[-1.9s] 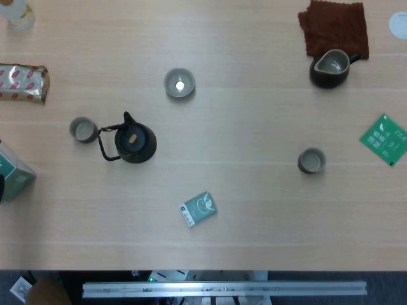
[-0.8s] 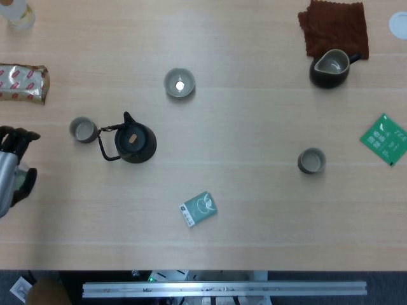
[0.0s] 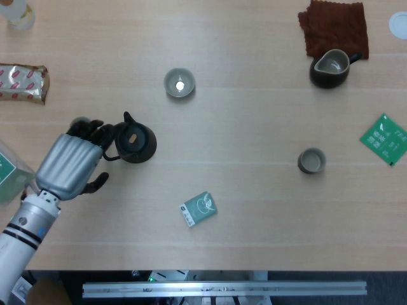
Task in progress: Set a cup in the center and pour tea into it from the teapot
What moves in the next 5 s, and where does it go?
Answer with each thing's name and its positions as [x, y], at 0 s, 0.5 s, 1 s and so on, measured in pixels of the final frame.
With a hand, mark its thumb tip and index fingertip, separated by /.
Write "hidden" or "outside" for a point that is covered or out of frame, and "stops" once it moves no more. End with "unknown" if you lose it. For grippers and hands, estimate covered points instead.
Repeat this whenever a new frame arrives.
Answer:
black teapot: [134, 141] [134, 141] [134, 141] [130, 137] [128, 132] [132, 126] [136, 124] [136, 124] [138, 127] [143, 134] [144, 140]
left robot hand: [106, 174]/[121, 127] [122, 173]/[134, 122] [121, 165]/[137, 118] [108, 151]/[124, 105] [100, 134]/[115, 89] [104, 122]/[118, 77] [107, 120]/[122, 74] [103, 126]/[118, 82] [109, 129]/[123, 88] [119, 136]/[138, 95] [121, 143]/[141, 104]

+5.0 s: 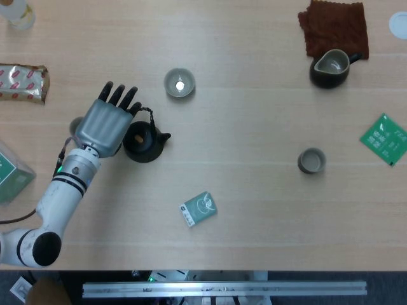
black teapot: [144, 140] [142, 159] [142, 159] [142, 159] [142, 159] [142, 161] stops
left robot hand: [121, 143]/[141, 104] [120, 159]/[140, 123] [120, 148]/[137, 109] [141, 139]/[138, 110] [156, 137]/[140, 116] [159, 148]/[145, 126] [160, 171]/[148, 144] [156, 183]/[140, 156] [157, 189]/[139, 159] [157, 195]/[141, 165] [159, 200]/[144, 171]

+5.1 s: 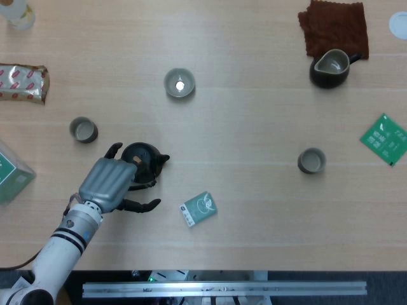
black teapot: [142, 164] [142, 164] [139, 168] [137, 169] stops
left robot hand: [160, 201]/[145, 172] [162, 203]/[146, 175] [151, 204]/[136, 175] [150, 207]/[135, 177] [153, 212]/[141, 180] [151, 210]/[138, 179] [144, 210]/[132, 178] [142, 212]/[132, 182] [142, 218]/[133, 192] [143, 220]/[131, 199] [151, 214]/[131, 204]

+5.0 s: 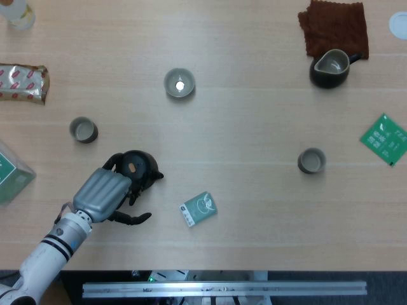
black teapot: [137, 171] [138, 173] [136, 174] [134, 163] [125, 146] [120, 139] [100, 132] [102, 134] [105, 134] [105, 136] [103, 139]
left robot hand: [151, 214]/[131, 204] [157, 203]/[132, 200] [156, 180]/[134, 182] [142, 168]/[128, 164] [131, 145]/[118, 142] [125, 137]/[113, 135] [115, 134]/[105, 133] [118, 137]/[107, 136] [121, 138]/[110, 136] [121, 140]/[110, 139] [119, 143]/[108, 142]
right robot hand: outside outside outside outside outside outside outside outside outside [359, 170]/[336, 136] [339, 175]/[315, 145]

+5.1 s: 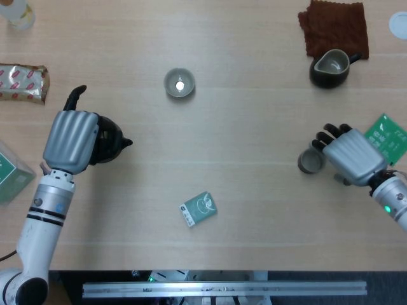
black teapot: [102, 140] [101, 140] [98, 140] [97, 139] [96, 138] [93, 137] [90, 137] [88, 138] [87, 138] [89, 139] [101, 140]
small grey teacup: [312, 161] [312, 161] [308, 157] [280, 148] [238, 145] [212, 147] [203, 149] stops
left robot hand: [118, 144]/[107, 142] [117, 144]/[106, 143] [114, 143]/[102, 142] [113, 142]/[101, 141] [112, 141]/[100, 140] [109, 141]/[98, 140] [107, 141]/[95, 140] [105, 142]/[93, 141] [104, 142]/[92, 141] [106, 143]/[95, 142] [120, 143]/[107, 143]
right robot hand: [335, 176]/[311, 147] [324, 175]/[300, 149] [316, 169]/[296, 146] [288, 160]/[268, 137] [247, 157]/[226, 134] [221, 157]/[199, 136] [212, 158]/[189, 138] [211, 159]/[186, 140] [211, 159]/[179, 136] [226, 144]/[187, 111] [288, 114]/[253, 70]

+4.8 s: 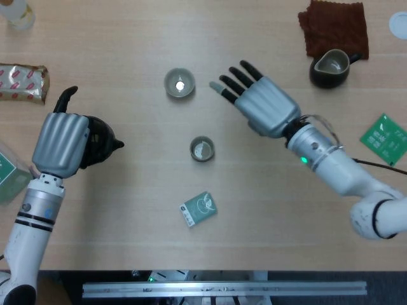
black teapot: [93, 140] [112, 140] [139, 135] [156, 133] [165, 130] [167, 128] [166, 127] [162, 125] [165, 130] [169, 130] [153, 125]
left robot hand: [111, 145]/[99, 144] [134, 139]/[120, 142] [163, 134]/[149, 137] [181, 133]/[167, 138] [194, 134]/[179, 140] [199, 137]/[184, 143] [198, 138]/[183, 144] [195, 136]/[181, 142] [196, 138]/[182, 142] [193, 129]/[179, 133] [171, 118]/[158, 123]
right robot hand: [249, 123]/[210, 84] [347, 102]/[317, 50] [383, 116]/[357, 63] [400, 119]/[386, 62] outside outside outside outside outside outside outside

